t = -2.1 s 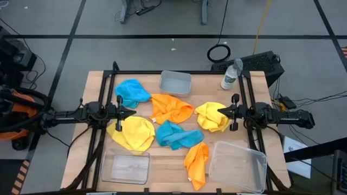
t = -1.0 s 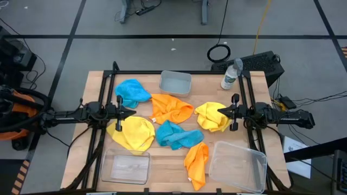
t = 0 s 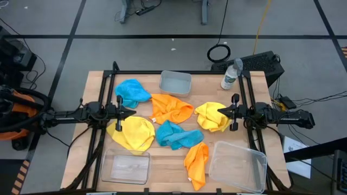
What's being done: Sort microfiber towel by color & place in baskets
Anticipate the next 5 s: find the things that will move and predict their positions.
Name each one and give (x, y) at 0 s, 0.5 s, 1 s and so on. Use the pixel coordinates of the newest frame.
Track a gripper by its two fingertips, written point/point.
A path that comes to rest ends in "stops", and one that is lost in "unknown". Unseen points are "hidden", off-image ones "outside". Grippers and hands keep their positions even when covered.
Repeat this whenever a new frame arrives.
robot's right gripper: (217, 110)/(217, 110) (217, 110)/(217, 110) (217, 110)/(217, 110) (217, 112)/(217, 112) (215, 117)/(215, 117) (216, 122)/(216, 122) (212, 125)/(212, 125) (194, 129)/(194, 129) (180, 134)/(179, 129) (180, 139)/(178, 131) (177, 140)/(174, 130)

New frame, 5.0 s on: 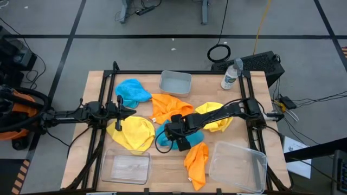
teal blue microfiber towel: (177, 135) (177, 136) (177, 137) (173, 136) (168, 129) (169, 129) (175, 134) (177, 134) (179, 140) (178, 145) (179, 142)
robot's left gripper: (136, 112)/(136, 112) (136, 113)/(136, 113) (135, 112)/(135, 112) (131, 112)/(131, 113) (136, 116)/(136, 116) (151, 135)/(149, 138) (178, 138)/(176, 149) (181, 132)/(181, 143) (179, 138)/(179, 139) (180, 137)/(180, 138) (164, 138)/(164, 139)
robot's right gripper: (177, 140)/(174, 130) (178, 141)/(176, 135) (175, 140)/(175, 139) (174, 139)/(174, 138) (173, 128)/(172, 128) (175, 136)/(175, 136) (181, 136)/(180, 134) (183, 135)/(183, 129) (184, 137)/(184, 127) (184, 133)/(184, 132) (183, 145)/(185, 140)

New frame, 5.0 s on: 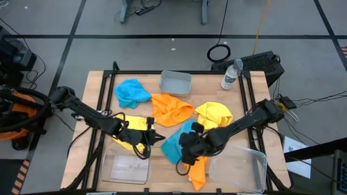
teal blue microfiber towel: (179, 142) (179, 141) (178, 140) (181, 140) (185, 141) (188, 142) (188, 144) (188, 145) (188, 150) (185, 152) (182, 152)
robot's left gripper: (164, 138)/(164, 139) (162, 140)/(162, 140) (162, 140)/(162, 140) (170, 139)/(170, 139) (178, 136)/(177, 148) (183, 130)/(185, 148) (187, 140)/(185, 148) (186, 143)/(186, 143) (183, 146)/(183, 147) (182, 148)/(182, 149) (181, 150)/(181, 151)
robot's right gripper: (183, 145)/(185, 140) (179, 150)/(184, 138) (181, 143)/(181, 142) (182, 136)/(182, 136) (189, 145)/(189, 144) (193, 144)/(193, 143) (190, 146)/(190, 145) (188, 153)/(191, 143) (197, 160)/(202, 147) (196, 160)/(202, 147) (185, 157)/(190, 143)

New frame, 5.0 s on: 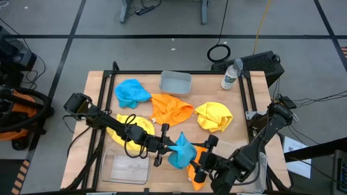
teal blue microfiber towel: (182, 152) (178, 151) (203, 159) (225, 171) (226, 172) (235, 164) (233, 166) (233, 170) stops
robot's left gripper: (181, 150)/(181, 151) (182, 145)/(182, 148) (179, 140)/(178, 155) (178, 135)/(179, 149) (178, 135)/(179, 149) (178, 135)/(179, 149) (178, 135)/(179, 149) (174, 128)/(176, 141) (152, 107)/(154, 116) (134, 90)/(138, 99) (130, 91)/(134, 102)
robot's right gripper: (185, 157)/(190, 143) (184, 152)/(184, 151) (211, 160)/(211, 160) (235, 175)/(235, 174) (238, 173)/(238, 173) (246, 169)/(246, 169) (248, 174)/(252, 168) (246, 180)/(251, 172) (224, 178)/(226, 170) (217, 176)/(219, 167) (215, 177)/(217, 169)

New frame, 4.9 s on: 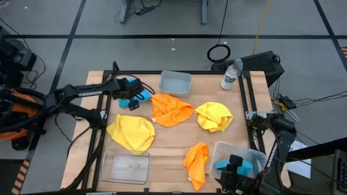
bright blue microfiber towel: (132, 93) (131, 94) (130, 96) (132, 101) (148, 108) (160, 126) (162, 125) (162, 127) stops
robot's left gripper: (130, 90)/(134, 101) (130, 94)/(133, 104) (132, 100)/(132, 101) (131, 103)/(132, 103) (145, 112)/(145, 112) (155, 124)/(155, 125) (158, 123)/(158, 123) (159, 124)/(159, 125) stops
robot's right gripper: (215, 177)/(217, 169) (215, 177)/(217, 169) (214, 176)/(216, 168) (199, 166)/(202, 157) (166, 140)/(172, 131) (161, 139)/(166, 130) (163, 142)/(171, 130) (165, 141)/(174, 129) (162, 147)/(169, 135) (169, 150)/(178, 137) (162, 141)/(170, 130)

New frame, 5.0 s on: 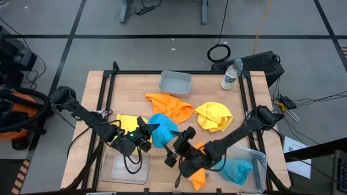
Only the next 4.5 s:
bright blue microfiber towel: (162, 129) (162, 127) (165, 128) (183, 153) (227, 166) (227, 162) (226, 162) stops
robot's left gripper: (160, 125)/(160, 126) (162, 129)/(162, 130) (160, 132)/(161, 141) (157, 133)/(158, 143) (160, 128)/(161, 139) (161, 127)/(162, 138) stops
robot's right gripper: (162, 141)/(170, 130) (162, 135)/(165, 130) (172, 131)/(172, 131) (191, 155)/(191, 154) (235, 166)/(235, 166) (233, 161)/(233, 160) (226, 160)/(227, 158) (230, 169)/(234, 161) (231, 172)/(232, 168) (229, 168)/(229, 168)

